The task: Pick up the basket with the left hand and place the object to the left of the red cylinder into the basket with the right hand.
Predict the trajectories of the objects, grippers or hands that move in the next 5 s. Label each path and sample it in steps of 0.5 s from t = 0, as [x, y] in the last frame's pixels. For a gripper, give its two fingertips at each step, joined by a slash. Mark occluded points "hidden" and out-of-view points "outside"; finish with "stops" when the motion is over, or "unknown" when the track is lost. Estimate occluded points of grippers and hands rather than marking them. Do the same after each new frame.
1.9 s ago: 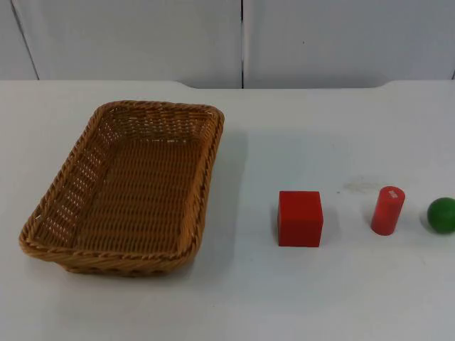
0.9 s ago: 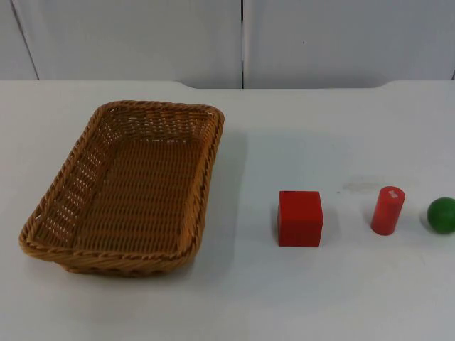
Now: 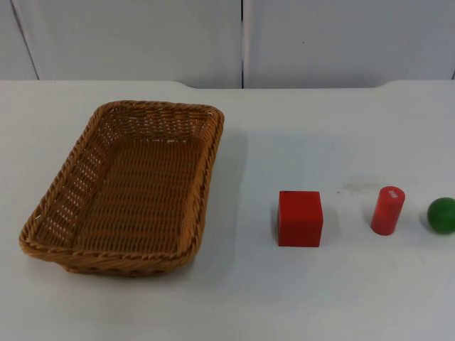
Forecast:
left gripper: outside outside outside [0, 11]/[70, 12] [17, 78]/[99, 76] [33, 102]/[114, 102] [20, 116]/[97, 112] [34, 154]/[104, 146] [42, 174]/[109, 166] [43, 183]/[109, 177] [44, 184]/[110, 182]

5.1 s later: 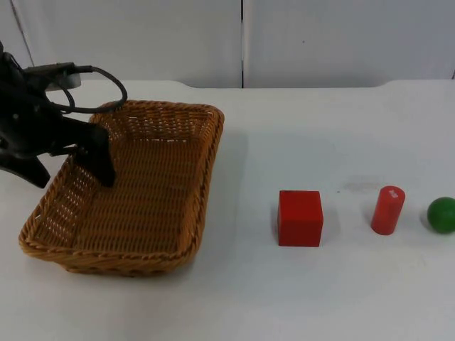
brown wicker basket: [127, 188] [127, 188] [127, 177] [127, 166] [124, 148] [112, 129] [101, 142] [92, 134] [92, 139] stops
left gripper: [45, 185]/[110, 183] [46, 195]/[114, 195] [52, 183]/[103, 186] [57, 172]/[92, 178] [56, 154]/[78, 162] [24, 140]/[51, 146] [0, 152]/[22, 158] [0, 144]/[8, 150] [0, 148]/[6, 154] stops

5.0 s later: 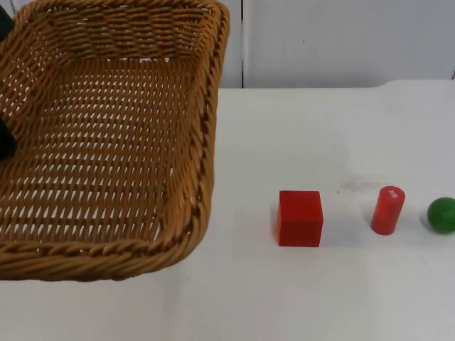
red cube: [300, 218] [300, 218] [300, 218] [300, 218] [300, 218] [300, 218] [300, 218] [300, 219] [301, 224] [322, 215] [355, 141]
right gripper: outside outside outside outside [368, 102]/[378, 67] [317, 180]/[329, 141] [305, 216]/[316, 173] [285, 262]/[295, 210] [293, 253]/[301, 208] [320, 234]/[321, 205] [348, 161]/[348, 135]

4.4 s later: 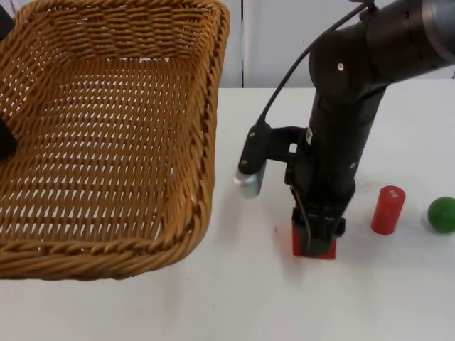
brown wicker basket: [93, 139] [93, 139] [94, 139] [94, 139] [94, 139] [94, 139] [94, 139] [94, 139] [97, 135] [99, 131] [100, 132]
red cube: [315, 229] [348, 156] [382, 82] [415, 9] [417, 1] [411, 0] [402, 0] hidden [107, 37] [108, 51] [102, 64]
left gripper: [0, 148]/[7, 153] [0, 148]/[7, 153] [0, 148]/[8, 153] [0, 148]/[8, 153] [0, 148]/[8, 153] [0, 148]/[8, 153] [0, 148]/[8, 153] [0, 148]/[9, 153] [0, 145]/[12, 151] [0, 143]/[15, 149] [0, 143]/[16, 149]
right gripper: [315, 249]/[316, 219] [343, 176]/[343, 149] [370, 103]/[370, 79] [398, 30]/[397, 9] [402, 10]/[401, 0] [396, 5]/[395, 0] [387, 0]/[387, 0] outside [82, 64]/[110, 35] [83, 78]/[112, 47] outside

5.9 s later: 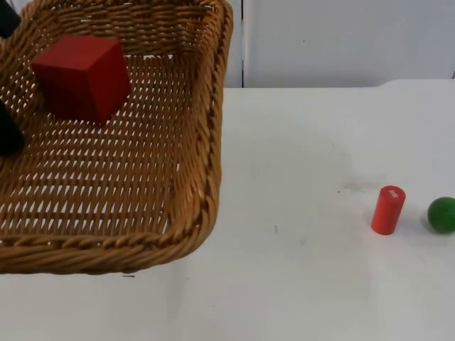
brown wicker basket: [100, 134] [100, 133] [99, 125] [101, 138] [111, 179] [118, 191] [124, 179] [128, 179] [130, 184] [132, 188] [132, 188]
red cube: [82, 79] [82, 78] [81, 72] [92, 91] [111, 140] [122, 158] [127, 150] [131, 150] [133, 156] [135, 160] [135, 160]
left gripper: [0, 144]/[16, 150] [0, 144]/[16, 149] [0, 138]/[17, 144] [7, 149]/[31, 156] [32, 185]/[56, 193] [52, 198]/[74, 205] [64, 187]/[83, 194] [69, 186]/[89, 192] [72, 193]/[92, 198] [52, 200]/[122, 188] [28, 92]/[100, 75]

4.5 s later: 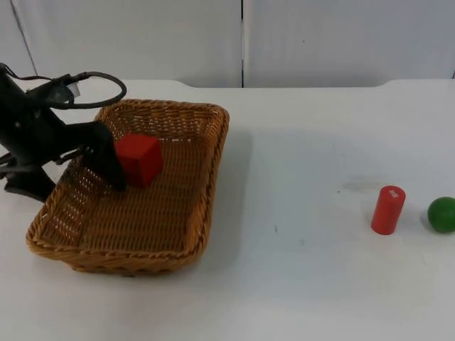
left gripper: [52, 200]/[122, 188] [28, 92]/[100, 75] outside outside outside outside outside outside outside outside outside
right gripper: outside outside outside outside outside [279, 43]/[291, 0] [313, 66]/[328, 0] outside outside outside outside

